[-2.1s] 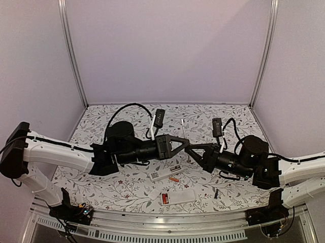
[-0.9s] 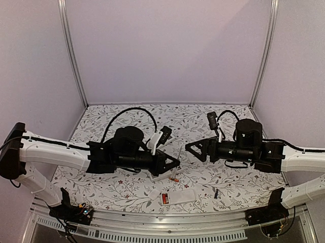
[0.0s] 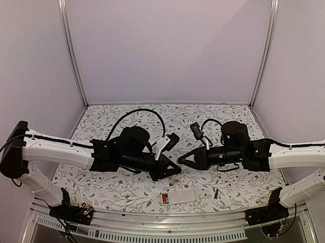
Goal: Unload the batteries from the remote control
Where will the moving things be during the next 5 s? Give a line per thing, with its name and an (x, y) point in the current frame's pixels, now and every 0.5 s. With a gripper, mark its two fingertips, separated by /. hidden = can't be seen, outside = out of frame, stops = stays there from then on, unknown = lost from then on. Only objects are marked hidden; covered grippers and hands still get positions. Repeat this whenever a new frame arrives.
clear-handled thin screwdriver: (178, 169) (181, 168) (185, 142) (180, 133) (179, 132) (178, 132) (177, 132) (177, 132) (173, 136) (158, 144) (154, 152)
robot's left gripper: (180, 170)/(180, 171) (177, 163)/(185, 170) (171, 142)/(178, 143) (174, 134)/(175, 134) (176, 134)/(177, 134) (178, 134)/(178, 133) (179, 133)/(180, 133) (179, 132)/(179, 132) (168, 138)/(169, 138) (152, 147)/(153, 147) (150, 151)/(151, 151)
robot's right gripper: (179, 160)/(181, 159) (183, 157)/(184, 157) (198, 127)/(198, 127) (196, 119)/(196, 119) (195, 118)/(195, 118) (194, 118)/(194, 118) (192, 119)/(193, 119) (193, 119)/(193, 118) (198, 134)/(204, 131) (190, 184)/(201, 173) (179, 198)/(189, 184)

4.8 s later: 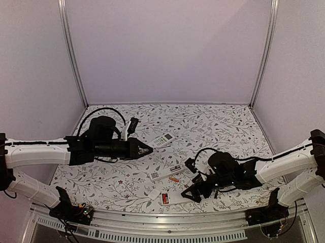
clear-handled thin screwdriver: (155, 149) (152, 157) (150, 165) (149, 173) (148, 181) (151, 186) (151, 188) (150, 189) (148, 190) (148, 188) (147, 186)
robot's left gripper: (151, 150)/(152, 150) (149, 153)/(150, 152) (145, 167)/(146, 167) (139, 179)/(140, 179) (144, 180)/(145, 181) (147, 185)/(148, 185) (148, 187)/(149, 187) (148, 190)/(149, 190) (146, 193)/(147, 193) (150, 188)/(150, 188) (143, 186)/(144, 186)
robot's right gripper: (182, 195)/(192, 182) (176, 207)/(183, 191) (176, 207)/(183, 192) (176, 205)/(181, 194) (176, 205)/(180, 194) (175, 205)/(180, 194) (174, 205)/(179, 194) stops

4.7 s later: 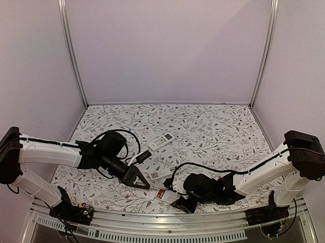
clear-handled thin screwdriver: (147, 187) (147, 185) (147, 183) (149, 184) (150, 185) (151, 185) (151, 185) (151, 186) (151, 188) (150, 179) (147, 169)
robot's left gripper: (148, 187)/(149, 187) (141, 186)/(142, 187) (143, 184)/(144, 184) (145, 185)/(146, 186) (145, 184)/(146, 184) (146, 184)/(148, 185) (147, 184)/(148, 185) (147, 185)/(149, 186) (148, 187)/(149, 187) (147, 185)/(148, 185) (144, 170)/(145, 171)
robot's right gripper: (172, 205)/(177, 195) (172, 205)/(177, 195) (172, 205)/(177, 195) (171, 205)/(177, 195) (171, 205)/(177, 195) (171, 205)/(177, 195) (171, 205)/(177, 195) (171, 205)/(177, 195) (171, 205)/(176, 195) (170, 205)/(176, 195) (171, 203)/(182, 188)

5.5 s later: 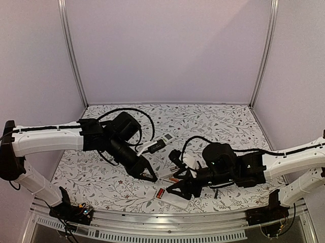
clear-handled thin screwdriver: (156, 179) (158, 182) (166, 169) (168, 157) (169, 144) (170, 146) (175, 155) (182, 166) (185, 164) (188, 162) (189, 167)
robot's left gripper: (155, 180)/(156, 181) (157, 183)/(158, 184) (156, 170)/(163, 178) (160, 141)/(167, 146) (170, 142)/(174, 144) (175, 144)/(175, 144) (182, 151)/(182, 152) (188, 165)/(188, 165) (188, 165)/(191, 169) (187, 174)/(187, 174) (182, 184)/(182, 184)
robot's right gripper: (167, 190)/(174, 177) (167, 191)/(169, 186) (172, 184)/(173, 183) (172, 157)/(172, 157) (168, 157)/(168, 156) (164, 160)/(173, 153) (182, 150)/(193, 143) (180, 153)/(184, 150) (185, 147)/(186, 147) (188, 144)/(191, 143) (192, 158)/(201, 152)

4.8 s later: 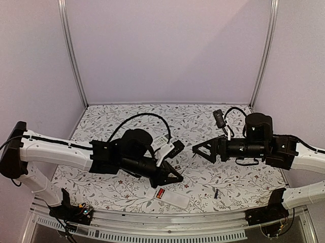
clear-handled thin screwdriver: (189, 164) (189, 174) (189, 179) (189, 181) (191, 175) (194, 167) (199, 156) (200, 153) (200, 151) (202, 151) (205, 158)
robot's left gripper: (182, 180)/(182, 180) (181, 188)/(181, 189) (183, 189)/(184, 189) (183, 190)/(183, 191) (182, 191)/(182, 191) (176, 184)/(181, 194) (153, 181)/(164, 182) (152, 201)/(165, 197) (155, 202)/(168, 198) (163, 188)/(176, 185) (163, 183)/(178, 185)
robot's right gripper: (193, 149)/(203, 145) (190, 171)/(195, 165) (189, 177)/(191, 174) (189, 178)/(190, 176) (190, 180)/(191, 178) (191, 175)/(191, 174) (201, 154)/(203, 154) (201, 150)/(203, 150) (201, 150)/(203, 150) (203, 148)/(204, 148) (208, 156)/(209, 156)

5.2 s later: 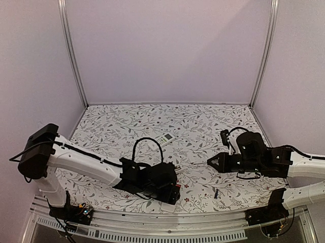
clear-handled thin screwdriver: (206, 162) (201, 171) (197, 180) (196, 182) (197, 183) (198, 184) (198, 185) (201, 175) (201, 180) (202, 185) (200, 181)
white remote with red batteries: (172, 197) hidden hidden (176, 197) hidden hidden (179, 198) (175, 199) (176, 198) (176, 195) (176, 195)
robot's left gripper: (162, 192)/(179, 197) (160, 198)/(177, 204) (166, 199)/(178, 204) (169, 199)/(179, 203) (168, 199)/(182, 206) (168, 199)/(179, 205) (168, 199)/(178, 205) (164, 197)/(171, 207) (169, 191)/(171, 203) (170, 187)/(172, 198) (171, 187)/(172, 199)
robot's right gripper: (208, 162)/(210, 162) (206, 173)/(208, 173) (201, 178)/(203, 178) (195, 179)/(197, 179) (198, 180)/(200, 181) (198, 180)/(200, 181) (198, 183)/(200, 183) (203, 171)/(205, 172) (203, 178)/(205, 178) (204, 182)/(206, 182) (201, 178)/(203, 178)

